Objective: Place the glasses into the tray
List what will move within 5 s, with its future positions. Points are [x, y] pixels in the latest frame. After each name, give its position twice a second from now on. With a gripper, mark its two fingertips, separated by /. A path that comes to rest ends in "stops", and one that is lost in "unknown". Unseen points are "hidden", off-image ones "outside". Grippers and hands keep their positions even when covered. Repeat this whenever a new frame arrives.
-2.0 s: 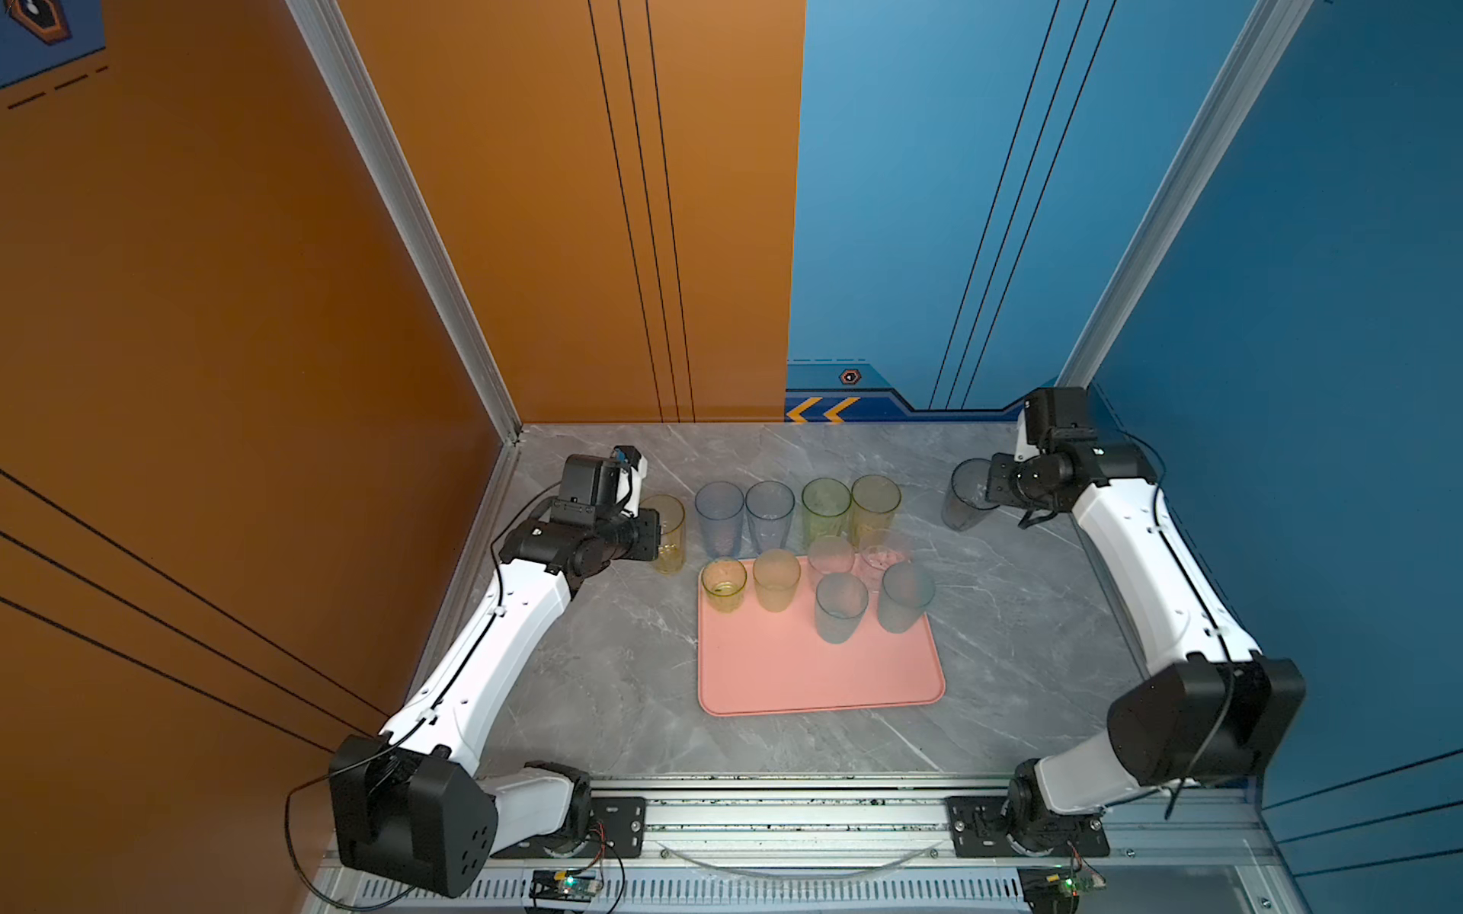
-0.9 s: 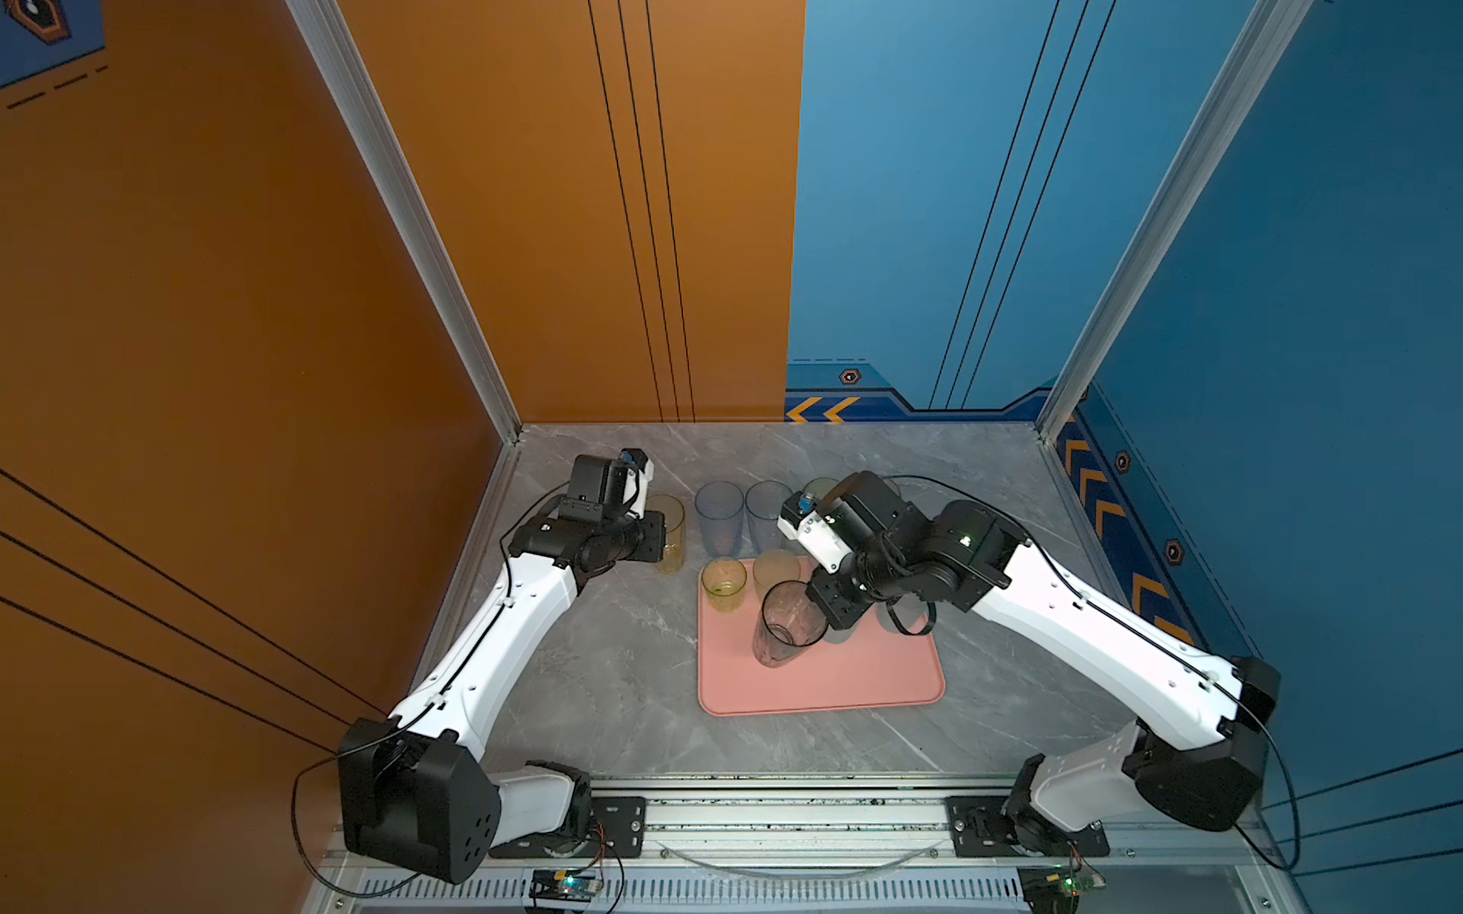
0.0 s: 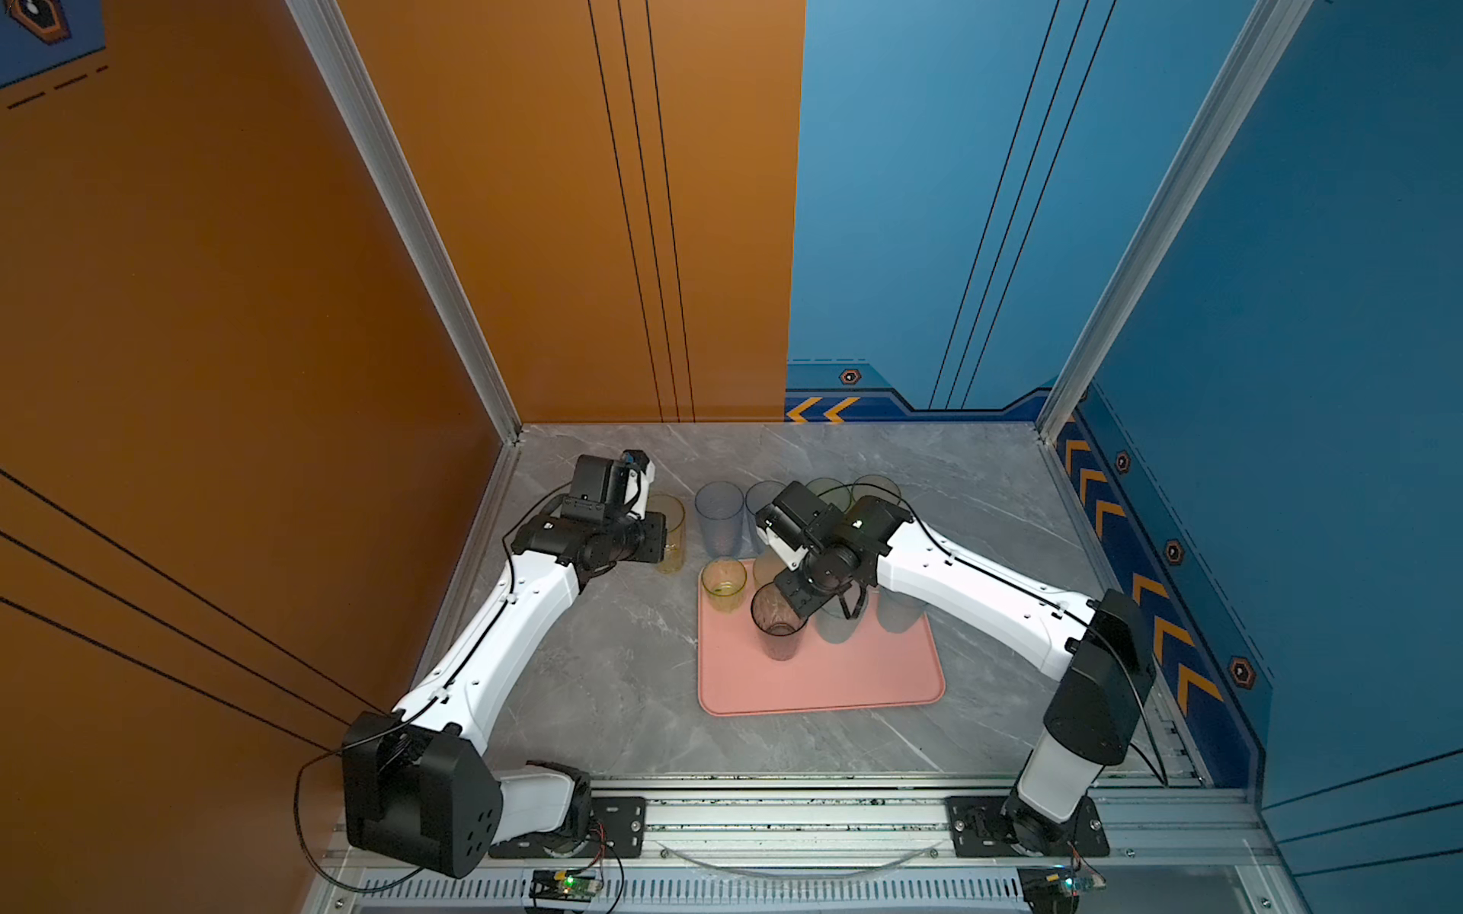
robot's left gripper: [654, 533]/[663, 533] [655, 534]/[664, 535] [654, 534]/[664, 535] [653, 534]/[663, 535] [653, 534]/[663, 535] [653, 534]/[663, 534] [653, 534]/[663, 534] [635, 525]/[645, 526] [623, 507]/[632, 507] [630, 516]/[639, 516] [634, 516]/[642, 516]
robot's right gripper: [800, 591]/[800, 591] [801, 583]/[802, 583] [805, 577]/[805, 577] [804, 576]/[804, 575] [803, 573]/[804, 573] [802, 574]/[805, 572] [800, 575]/[809, 569] [810, 551]/[830, 540] [855, 535]/[877, 526] stops

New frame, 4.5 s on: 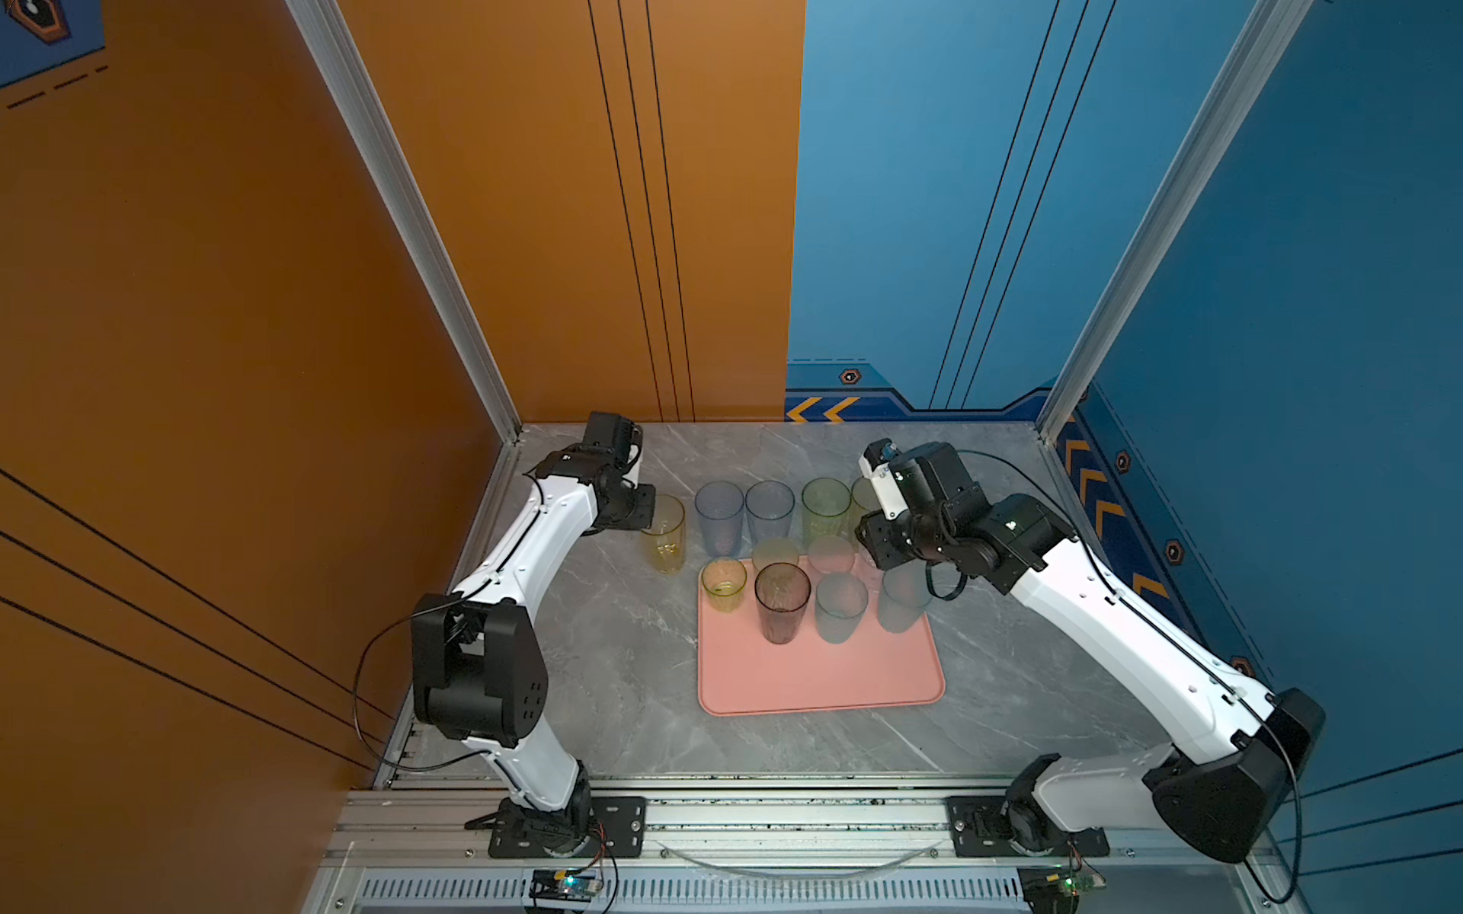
tall amber glass: [663, 532] [661, 532] [660, 532] [655, 527] [662, 543] [689, 594] [702, 606] [711, 606] [720, 606] stops
robot's left gripper: [630, 516]/[639, 516] [634, 516]/[642, 516] [638, 515]/[639, 515] [629, 512]/[630, 512] [636, 528]/[637, 529] [665, 577]/[667, 578] [680, 590]/[682, 590] [691, 586]/[693, 587] [697, 585]/[699, 585] stops

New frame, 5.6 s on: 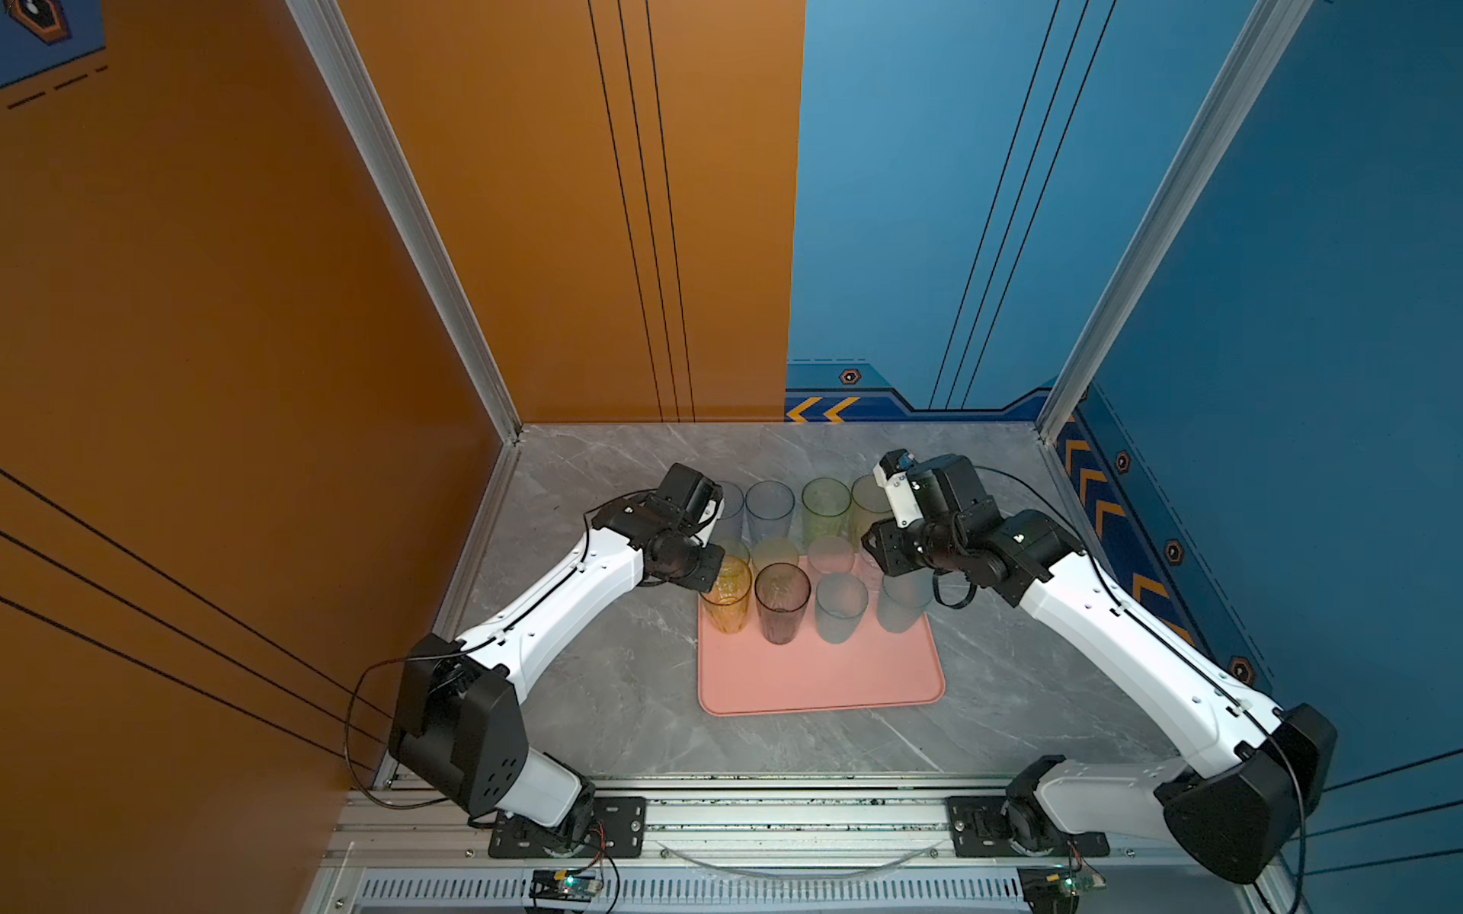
robot's left gripper: [702, 571]/[703, 571] [702, 571]/[704, 571] [703, 566]/[708, 568] [680, 532]/[687, 534] [667, 499]/[674, 500] [652, 503]/[659, 503] stops
robot's right gripper: [866, 541]/[888, 534] [866, 540]/[888, 534] [866, 540]/[890, 534] [874, 536]/[898, 530] [915, 497]/[933, 497] [900, 497]/[913, 497] [901, 496]/[913, 496] [899, 491]/[910, 491] stops

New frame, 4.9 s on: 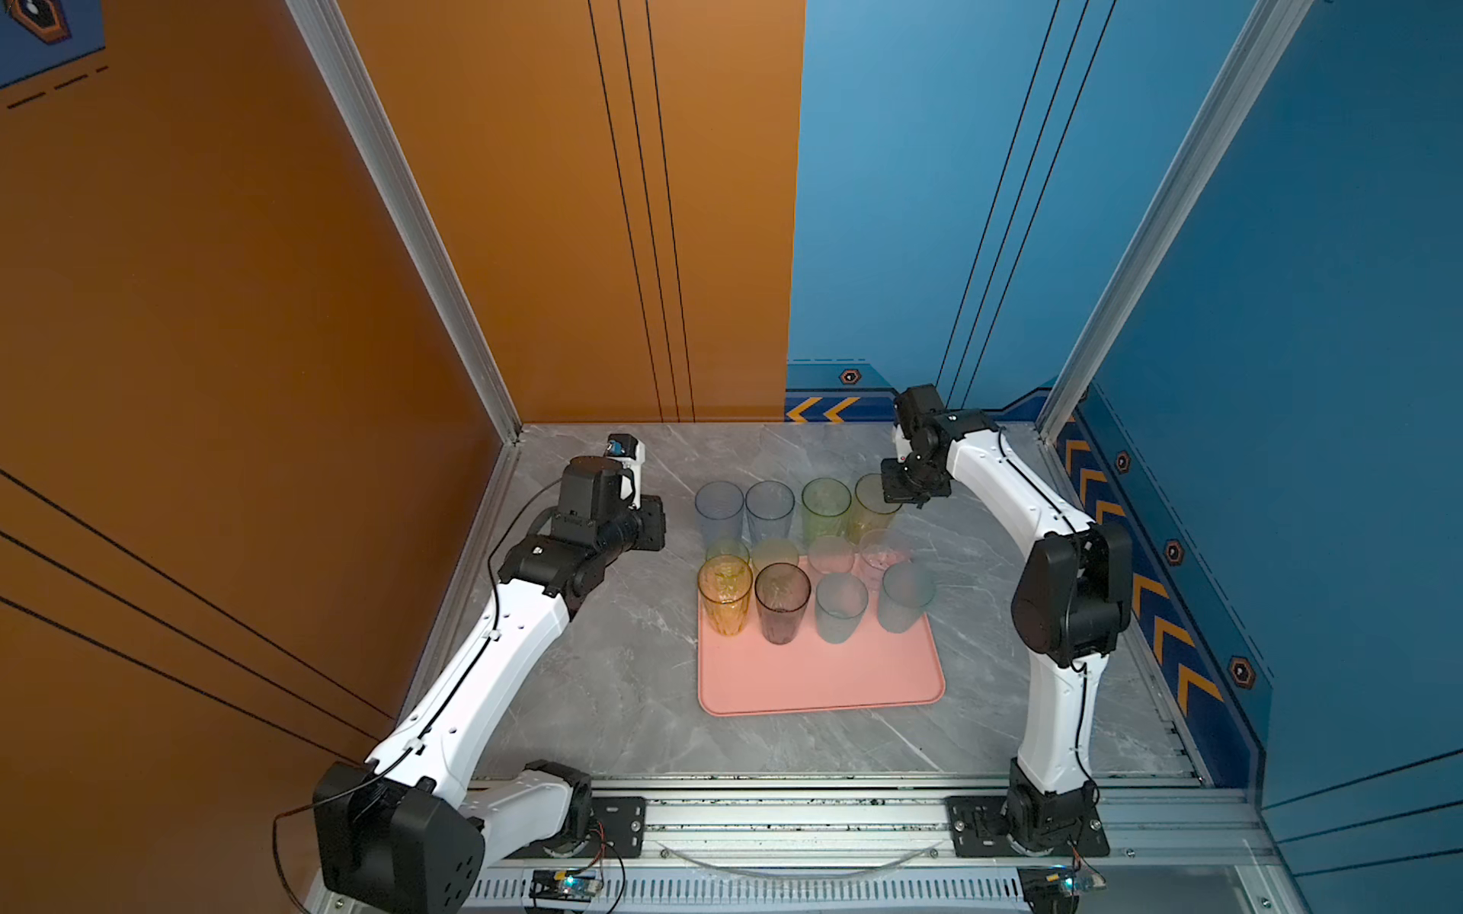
tall amber glass: [873, 507] [880, 497] [919, 486] [935, 566] [923, 656] [928, 647] stops
robot's left gripper: [651, 505]/[658, 506] [657, 510]/[664, 511] [657, 517]/[663, 518] [657, 507]/[664, 507] [675, 493]/[681, 494] [680, 499]/[686, 500] stops
robot's right gripper: [899, 497]/[900, 497] [907, 488]/[907, 488] [967, 461]/[968, 461] [969, 573]/[970, 572] [953, 640]/[953, 640] [957, 633]/[958, 633] [953, 629]/[954, 629] [954, 629]/[955, 629] [951, 627]/[954, 627] stops

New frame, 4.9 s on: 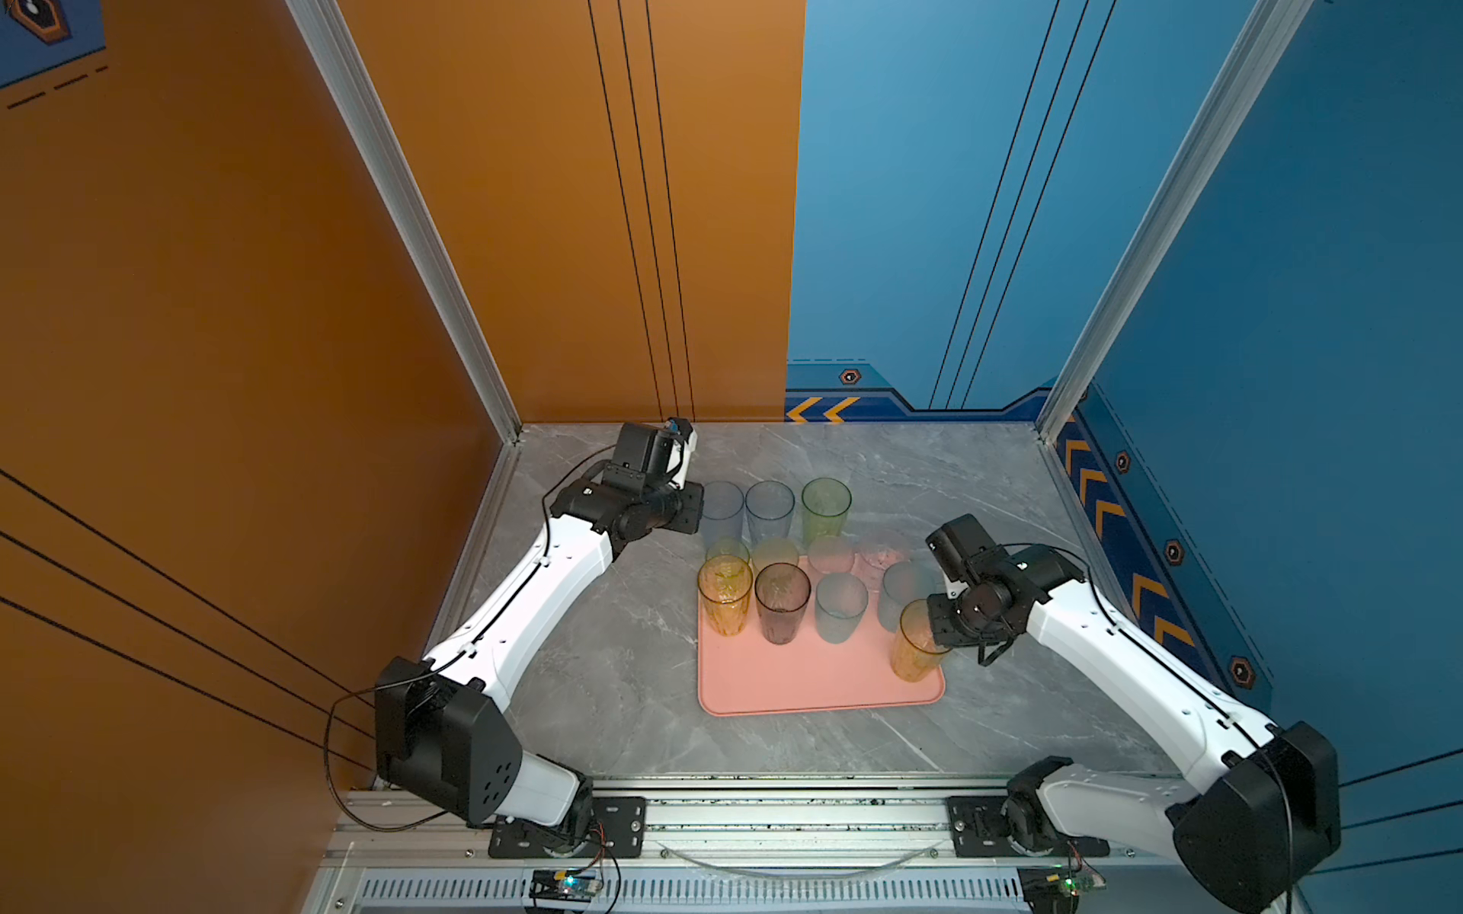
tall blue glass: [720, 516] [720, 516] [720, 516] [720, 516] [720, 516] [720, 516] [719, 516] [712, 511] [701, 481] [747, 514] [825, 607]
robot's left gripper: [690, 500]/[696, 502] [690, 509]/[697, 511] [691, 507]/[702, 509] [694, 496]/[703, 498] [694, 497]/[701, 499] [695, 494]/[701, 496] [699, 496]/[700, 496] [694, 494]/[695, 494] [665, 452]/[667, 452] [707, 472]/[709, 473] [826, 578]/[827, 579]
robot's right gripper: [944, 632]/[960, 631] [955, 591]/[980, 592] [960, 559]/[985, 561] [952, 556]/[976, 557] [949, 556]/[974, 556] [950, 554]/[974, 555] [952, 554]/[977, 555] [949, 559]/[974, 560] [941, 557]/[965, 557] [956, 543]/[980, 545] [967, 514]/[990, 519]

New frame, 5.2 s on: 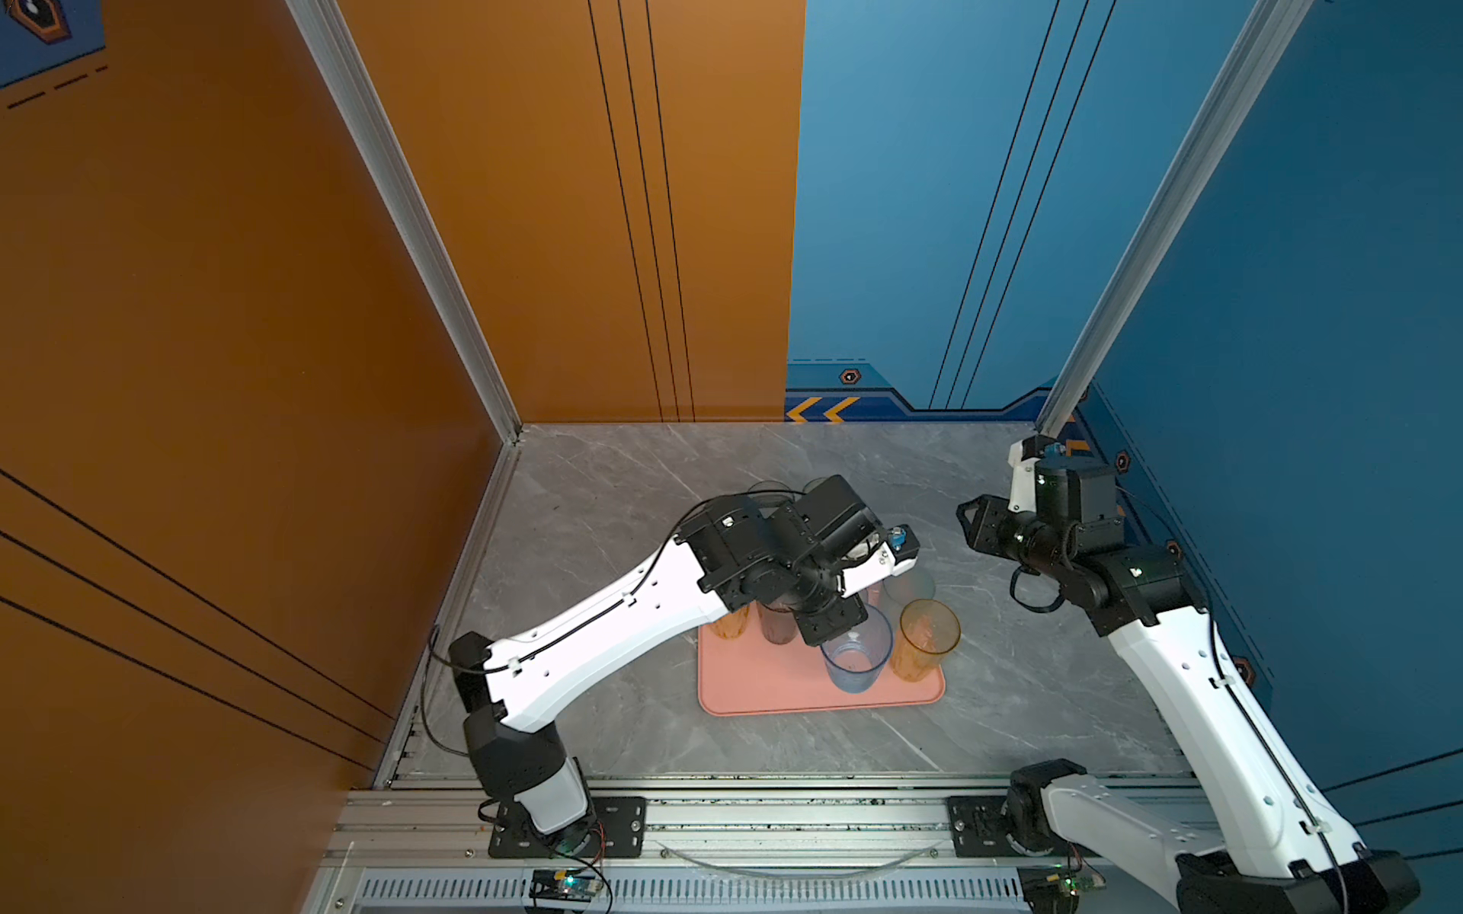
robot's left gripper: [847, 608]/[847, 609] [858, 612]/[859, 613] [855, 605]/[856, 606] [849, 601]/[849, 602] [847, 604]/[848, 605] [847, 603]/[849, 606] [843, 599]/[851, 610] [840, 575]/[848, 585] [675, 512]/[683, 514] [649, 532]/[656, 532] [650, 528]/[657, 529]
robot's right gripper: [961, 511]/[983, 516] [949, 513]/[970, 517] [943, 512]/[964, 517] [936, 510]/[956, 515] [934, 510]/[955, 515] [929, 512]/[950, 516] [925, 512]/[946, 515] [922, 512]/[943, 516] [916, 511]/[937, 513] [875, 495]/[888, 495] [854, 500]/[864, 499]

